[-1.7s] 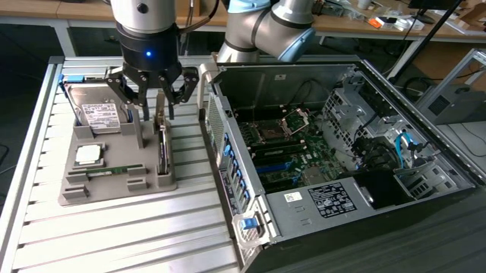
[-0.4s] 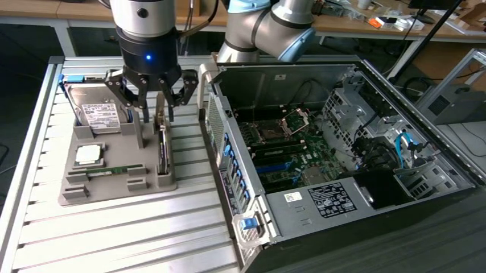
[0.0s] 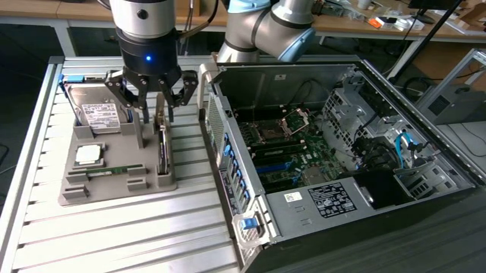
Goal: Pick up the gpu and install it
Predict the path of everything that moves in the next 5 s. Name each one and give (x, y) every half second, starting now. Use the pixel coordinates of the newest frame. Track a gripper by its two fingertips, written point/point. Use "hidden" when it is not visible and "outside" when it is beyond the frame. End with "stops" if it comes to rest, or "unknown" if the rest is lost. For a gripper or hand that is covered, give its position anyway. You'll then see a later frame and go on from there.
gripper: (170, 117)/(147, 118) (169, 118)/(147, 119) (168, 119)/(146, 120) (167, 119)/(145, 121) (167, 120)/(145, 121) (167, 121)/(145, 122) (167, 123)/(145, 124) (168, 125)/(146, 126) (168, 126)/(147, 127) stops

